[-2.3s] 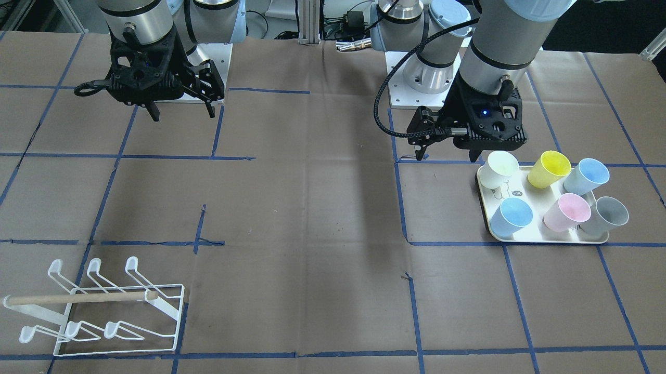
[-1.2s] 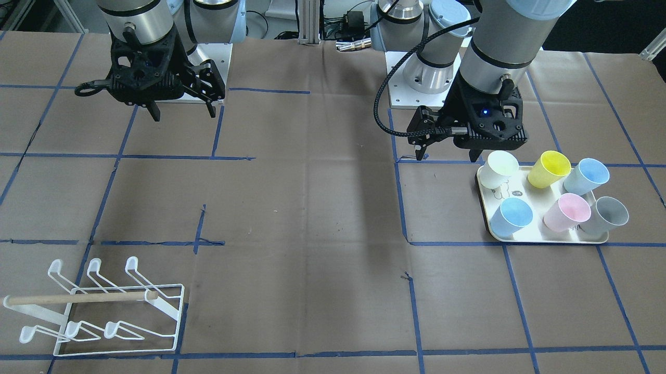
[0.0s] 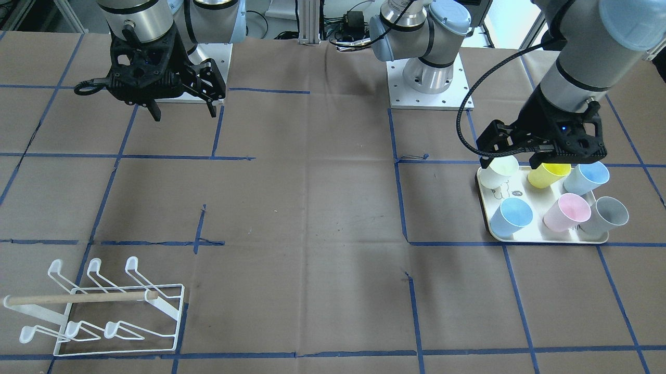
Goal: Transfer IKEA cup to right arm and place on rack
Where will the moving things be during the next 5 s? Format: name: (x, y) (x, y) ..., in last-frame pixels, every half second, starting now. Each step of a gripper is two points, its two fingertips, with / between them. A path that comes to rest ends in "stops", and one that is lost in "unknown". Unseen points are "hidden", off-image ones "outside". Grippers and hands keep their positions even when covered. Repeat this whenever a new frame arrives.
light blue cup: (511, 216) (511, 216) (511, 216) (511, 216) (511, 216) (511, 216) (511, 216) (516, 215) (524, 213) (535, 209) (559, 202)
robot's left gripper: (530, 165)/(485, 165) (552, 169)/(510, 168) (530, 191)/(491, 191) (515, 205)/(479, 205) (509, 207)/(474, 207) (508, 207)/(474, 207) (511, 207)/(477, 208) (504, 210)/(485, 210) (502, 210)/(501, 210) (524, 202)/(523, 202) (560, 179)/(559, 179)
robot's right gripper: (212, 114)/(162, 118) (212, 114)/(162, 117) (212, 114)/(162, 117) (212, 114)/(162, 117) (213, 114)/(162, 118) (213, 114)/(162, 118) (213, 114)/(162, 118) (217, 115)/(167, 120) (228, 122)/(178, 127) (243, 143)/(201, 147) (258, 156)/(230, 162)

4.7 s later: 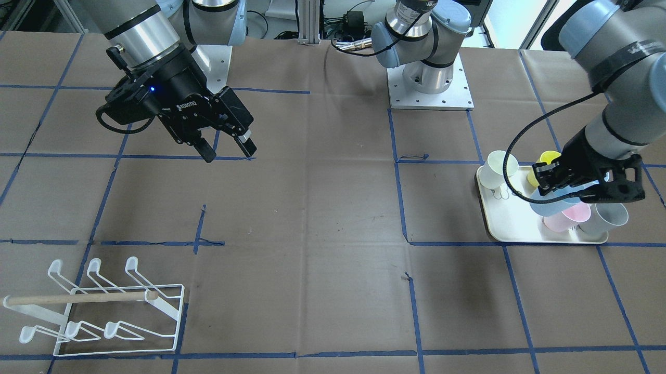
light blue cup: (554, 201) (564, 203) (545, 233) (490, 274) (426, 275) (371, 258) (339, 245) (327, 235) (319, 229) stops
robot's left gripper: (543, 191)/(541, 191) (564, 176)/(563, 176) (536, 218)/(535, 218) (476, 258)/(474, 257) (401, 254)/(400, 254) (351, 236)/(350, 235) (324, 225)/(322, 224) (310, 213)/(309, 213) stops
robot's right gripper: (251, 153)/(215, 158) (262, 153)/(242, 158) (247, 155)/(233, 160) (251, 146)/(238, 157) (247, 144)/(245, 153) (243, 152)/(244, 164) (246, 176)/(246, 187) (248, 202)/(249, 207) (262, 221)/(260, 222) (282, 232)/(278, 230) (296, 236)/(291, 233)

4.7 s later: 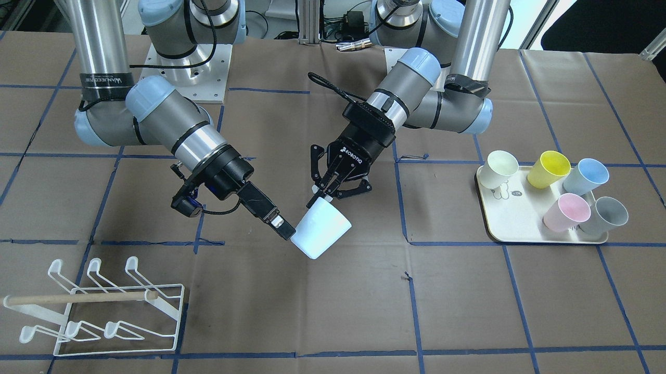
light blue cup: (321, 229) (321, 229) (321, 229) (321, 229) (321, 229) (319, 231) (314, 234) (309, 237) (273, 252) (210, 277) (146, 303)
robot's left gripper: (310, 210)/(309, 209) (309, 211)/(308, 210) (309, 211)/(308, 210) (309, 211)/(308, 210) (309, 211)/(308, 210) (312, 212)/(305, 207) (320, 215)/(300, 200) (353, 218)/(310, 188) (408, 210)/(363, 186) (432, 206)/(389, 188) (451, 191)/(408, 184)
robot's right gripper: (290, 234)/(286, 232) (301, 241)/(295, 238) (312, 244)/(305, 240) (316, 243)/(310, 238) (317, 244)/(311, 239) (319, 244)/(314, 240) (319, 243)/(314, 240) (315, 246)/(311, 243) (275, 271)/(275, 268) (202, 297)/(200, 300) (143, 315)/(115, 328)

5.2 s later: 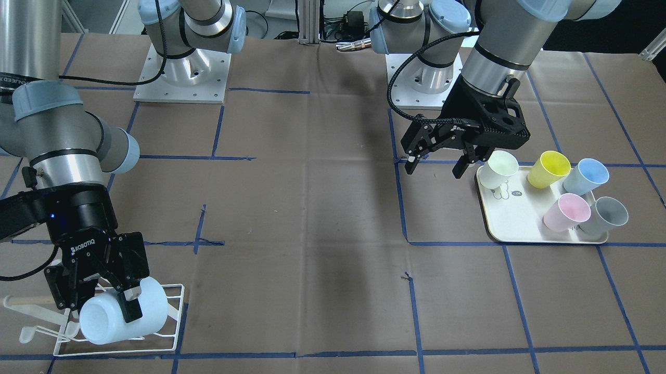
light blue cup: (124, 312) (101, 325) (86, 336) (86, 341) (96, 340) (106, 339) (111, 338) (117, 337) stops
white cup: (498, 169) (498, 169) (498, 169) (498, 169) (498, 169) (498, 169) (498, 170) (498, 170) (500, 171) (512, 171) (523, 172)
robot's left gripper: (454, 174)/(410, 170) (466, 141)/(418, 141) (468, 134)/(421, 135) (485, 133)/(440, 135) (514, 131)/(476, 131) (520, 131)/(484, 132) (514, 150)/(480, 150) (505, 164)/(473, 164) (500, 167)/(470, 166) (496, 167)/(481, 166) (497, 166)/(496, 166)
robot's right gripper: (132, 319)/(96, 333) (116, 330)/(68, 343) (101, 343)/(52, 354) (101, 352)/(54, 363) (110, 352)/(65, 362) (121, 346)/(79, 356) (126, 342)/(84, 352) (132, 334)/(75, 348) (127, 334)/(68, 348) (112, 318)/(44, 334) (133, 279)/(61, 304)

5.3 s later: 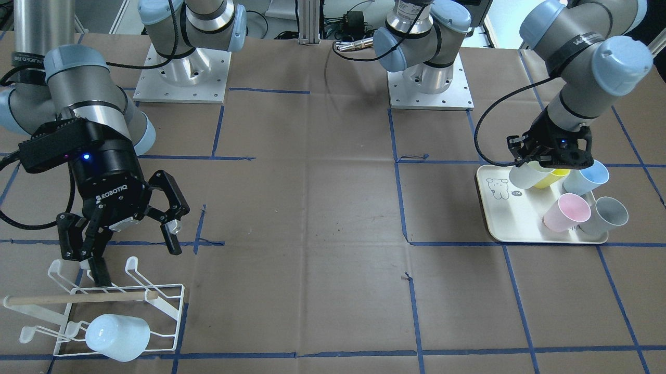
white cup: (531, 172) (555, 176) (560, 188) (516, 222) (472, 257) (431, 273) (396, 261) (360, 249) (342, 243) stops
robot's left gripper: (519, 163)/(518, 163) (559, 151)/(558, 151) (552, 177)/(551, 177) (524, 233)/(523, 232) (467, 258)/(466, 257) (410, 255)/(409, 254) (367, 244)/(366, 243) (343, 226)/(342, 225) (332, 224)/(331, 223) stops
robot's right gripper: (172, 254)/(106, 284) (235, 232)/(184, 265) (244, 236)/(212, 259) (247, 236)/(233, 251) (278, 236)/(262, 243) (296, 230)/(281, 233) (283, 236)/(275, 234) (264, 243)/(259, 240) (263, 243)/(263, 239) (277, 243)/(275, 238) (290, 241)/(286, 235)

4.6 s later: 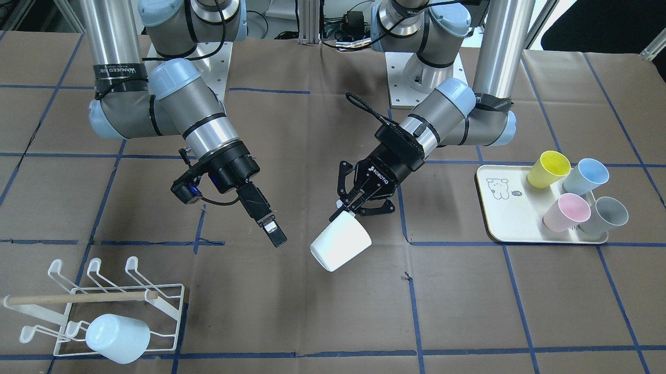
robot's left gripper: (332, 223)/(331, 222) (332, 223)/(331, 222) (332, 223)/(331, 222) (332, 223)/(331, 222) (332, 223)/(331, 222) (332, 223)/(331, 222) (332, 223)/(331, 222) (332, 223)/(331, 222) (331, 223)/(330, 222) (331, 223)/(330, 222) (342, 231)/(322, 211)
robot's right gripper: (280, 242)/(278, 237) (292, 240)/(288, 235) (307, 237)/(300, 232) (321, 241)/(312, 236) (327, 251)/(317, 246) (332, 254)/(322, 248) (337, 253)/(325, 247) (338, 254)/(327, 248) (339, 256)/(328, 250) stops

